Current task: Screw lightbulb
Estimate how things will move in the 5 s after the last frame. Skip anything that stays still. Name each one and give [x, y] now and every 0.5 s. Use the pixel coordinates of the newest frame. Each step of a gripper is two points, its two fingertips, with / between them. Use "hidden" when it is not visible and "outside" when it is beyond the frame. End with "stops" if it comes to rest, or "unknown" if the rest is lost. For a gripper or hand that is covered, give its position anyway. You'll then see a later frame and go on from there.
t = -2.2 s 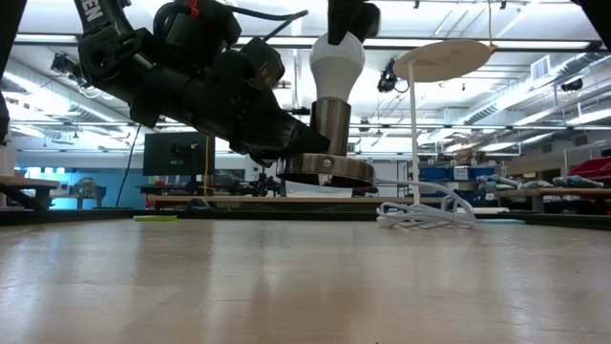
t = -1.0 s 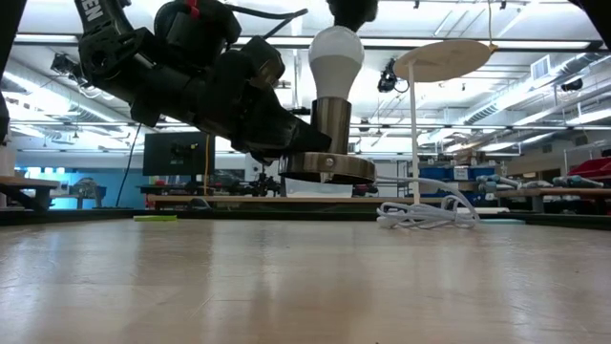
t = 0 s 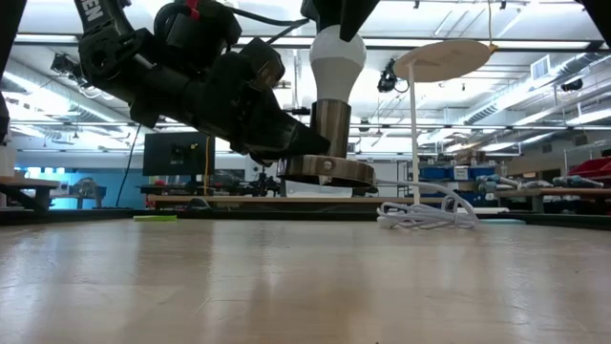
robot's right gripper: [347, 38]/[324, 59] [335, 43]/[330, 65] [322, 44]/[349, 72] [313, 7]/[334, 54] [350, 18]/[321, 41] [362, 45]/[326, 66] [349, 55]/[327, 71] [335, 52]/[342, 74] [335, 30]/[350, 64] [359, 33]/[336, 55] [353, 28]/[321, 52]

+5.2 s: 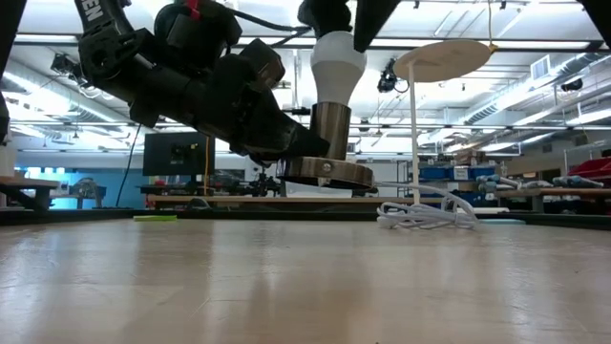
robot's right gripper: [361, 49]/[325, 69] [351, 67]/[322, 84] [343, 70]/[331, 85] [332, 64]/[354, 88] [338, 53]/[348, 90] [355, 68]/[322, 85] [357, 67]/[311, 77] [358, 72]/[310, 77] [356, 82]/[324, 90] [338, 73]/[342, 93] [325, 55]/[346, 89]

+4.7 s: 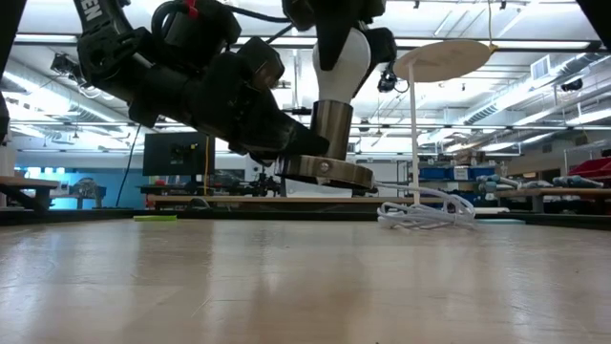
robot's right gripper: [329, 67]/[350, 95] [332, 52]/[345, 90] [356, 62]/[355, 96] [360, 73]/[354, 101] [334, 63]/[333, 96] [357, 78]/[320, 88] [351, 78]/[321, 86] [338, 79]/[332, 93] [316, 57]/[339, 92] [322, 58]/[333, 95] [339, 50]/[325, 82]

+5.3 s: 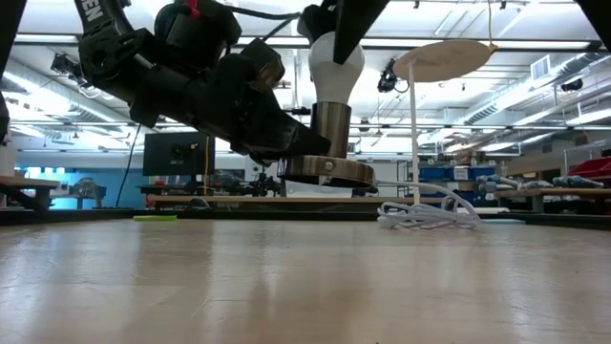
robot's right gripper: [340, 59]/[316, 79] [344, 72]/[311, 87] [346, 84]/[318, 96] [337, 82]/[329, 98] [320, 73]/[348, 99] [322, 54]/[337, 86] [351, 59]/[330, 83] [343, 59]/[325, 79] [350, 68]/[319, 73] [348, 63]/[314, 74] [338, 62]/[324, 79]

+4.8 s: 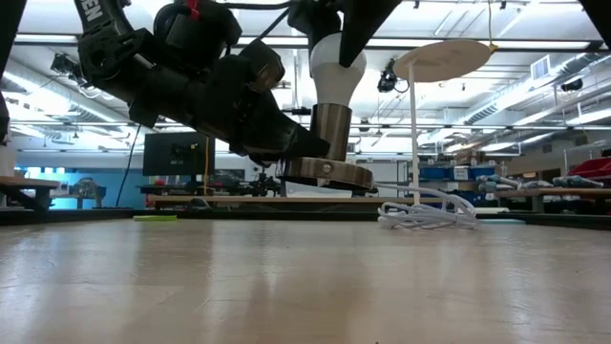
robot's right gripper: [346, 63]/[317, 75] [318, 58]/[347, 86] [311, 23]/[331, 68] [340, 38]/[314, 60] [354, 74]/[319, 88] [344, 83]/[322, 92] [333, 77]/[336, 96] [320, 70]/[342, 99] [332, 49]/[340, 86] [355, 56]/[329, 76] [346, 56]/[315, 72]

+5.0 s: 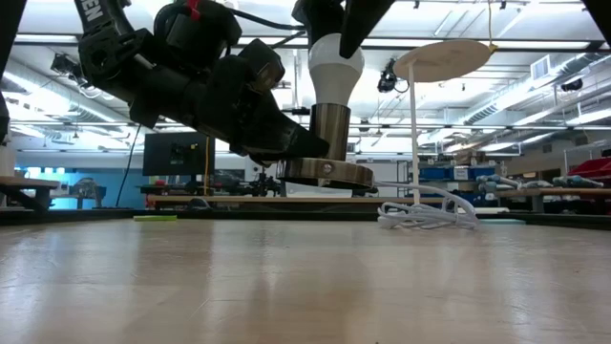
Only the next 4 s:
white light bulb: [335, 67] [335, 68] [338, 69] [342, 71] [342, 66] [342, 75] [341, 101] [329, 115] [319, 122]
metal lamp base with socket: [327, 153] [327, 154] [326, 155] [326, 156] [327, 153] [330, 163] [330, 190] [324, 202] [317, 207]
robot's left gripper: [328, 157]/[326, 150] [328, 157]/[326, 151] [327, 158]/[326, 151] [327, 158]/[326, 151] [328, 157]/[326, 150] [331, 161]/[330, 155] [334, 183]/[333, 179] [325, 201]/[324, 200] [317, 215]/[318, 213]
robot's right gripper: [346, 56]/[315, 72] [351, 71]/[317, 83] [345, 73]/[324, 84] [330, 73]/[344, 91] [330, 68]/[351, 92] [336, 30]/[354, 69] outside/[360, 29] [343, 26]/[343, 27] [331, 51]/[331, 52]

